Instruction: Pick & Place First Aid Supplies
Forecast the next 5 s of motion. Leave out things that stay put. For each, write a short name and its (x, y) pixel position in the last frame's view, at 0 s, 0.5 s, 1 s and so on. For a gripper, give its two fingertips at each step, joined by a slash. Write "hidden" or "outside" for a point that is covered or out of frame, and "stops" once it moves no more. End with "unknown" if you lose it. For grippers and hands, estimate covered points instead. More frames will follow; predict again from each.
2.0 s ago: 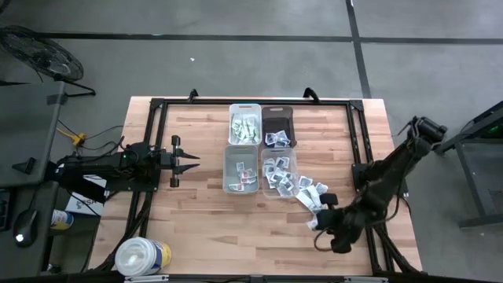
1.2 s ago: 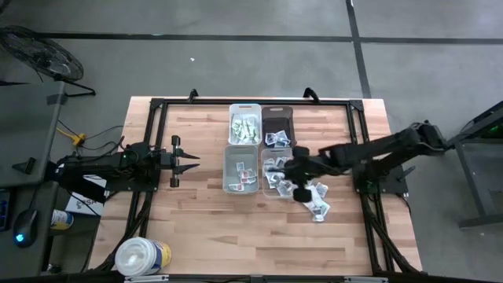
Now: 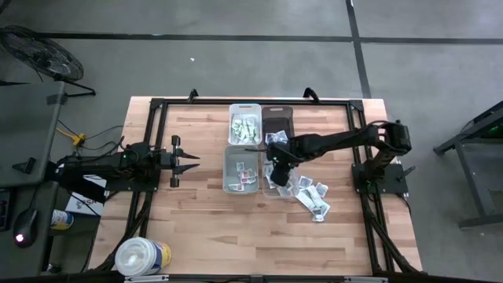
small white packet: (305, 182) (305, 182) (305, 182) hidden hidden hidden (305, 181) (306, 174) (301, 176) (309, 184) (299, 172)
robot's right gripper: (279, 168)/(281, 163) (295, 166)/(299, 163) (308, 178)/(310, 173) (307, 182)/(308, 177) (305, 183)/(306, 177) (306, 182)/(306, 180) (308, 181)/(308, 181) (310, 173)/(310, 173) (300, 175)/(300, 175) (312, 184)/(312, 184) (299, 174)/(299, 174)

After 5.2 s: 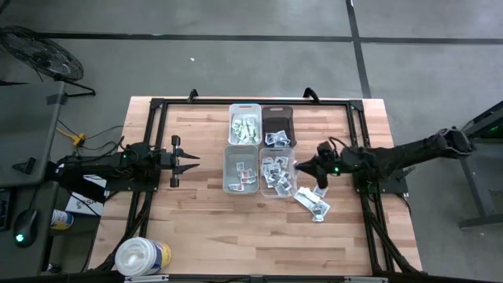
small white packet: (296, 167) (287, 155) (280, 162) (281, 165) stops
robot's right gripper: (296, 168)/(296, 168) (284, 167)/(284, 167) (279, 172)/(279, 171) (284, 170)/(287, 167) (308, 171)/(313, 168) (322, 186)/(328, 184) (317, 190)/(324, 190) (313, 188)/(321, 188) (317, 187)/(323, 186) (321, 186)/(322, 186) (312, 183)/(312, 183)

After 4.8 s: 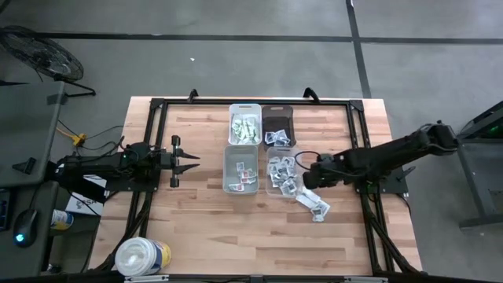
small white packet: hidden (303, 183) (297, 181) (293, 174) (288, 170) hidden (285, 176) stops
robot's right gripper: (317, 185)/(318, 185) (302, 183)/(303, 182) (302, 191)/(302, 191) (294, 174)/(294, 174) (290, 173)/(291, 173) (287, 180)/(288, 179) (290, 182)/(296, 178) (314, 203)/(322, 201) (313, 215)/(321, 211) stops

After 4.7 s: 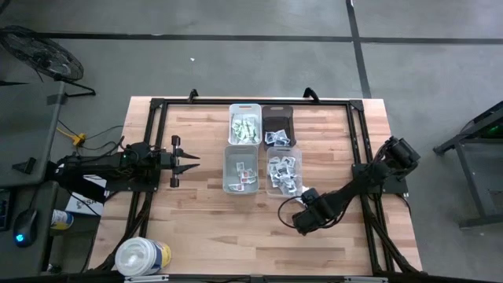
small white packet: hidden hidden hidden hidden hidden (290, 211) (278, 172) hidden hidden (284, 170) (284, 170)
robot's right gripper: (311, 216)/(318, 212) (314, 212)/(316, 210) (312, 213)/(313, 212) (312, 216)/(312, 216) (303, 225)/(303, 225) (295, 215)/(295, 215) (288, 183)/(288, 183) (293, 171)/(293, 171) (289, 174)/(291, 168) (300, 171)/(304, 164) (310, 181)/(314, 174)

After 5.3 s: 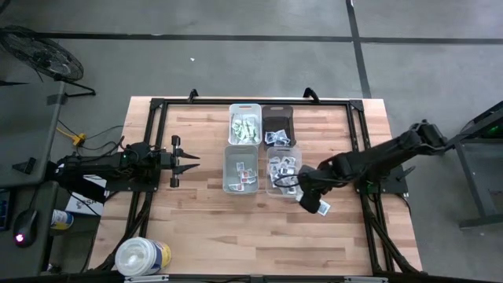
small white packet: (322, 208) (322, 208) (322, 208) hidden hidden hidden (314, 215) (321, 220) (351, 216) (348, 206) (365, 213)
robot's right gripper: (307, 197)/(310, 190) (325, 207)/(327, 201) (327, 210)/(330, 204) (323, 214)/(328, 203) (324, 211)/(328, 202) (327, 211)/(328, 208) (326, 221)/(326, 221) (315, 223)/(315, 223) (354, 227)/(354, 227) (346, 216)/(346, 216) (351, 211)/(351, 211)

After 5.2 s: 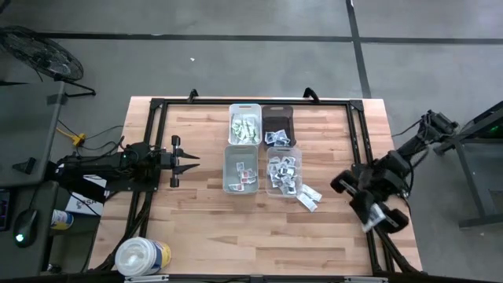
small white packet: (374, 218) (392, 237) (308, 191) (287, 172) (284, 163) hidden (281, 167) (281, 167) (281, 167) (279, 167) (274, 167)
robot's right gripper: (369, 224)/(369, 224) (390, 245)/(390, 245) (300, 198)/(300, 198) (289, 160)/(289, 160) (290, 168)/(291, 168) (287, 170)/(292, 167) (290, 166)/(296, 163) (313, 165)/(318, 162) (313, 173)/(313, 173) (299, 173)/(300, 173) (297, 173)/(297, 173)

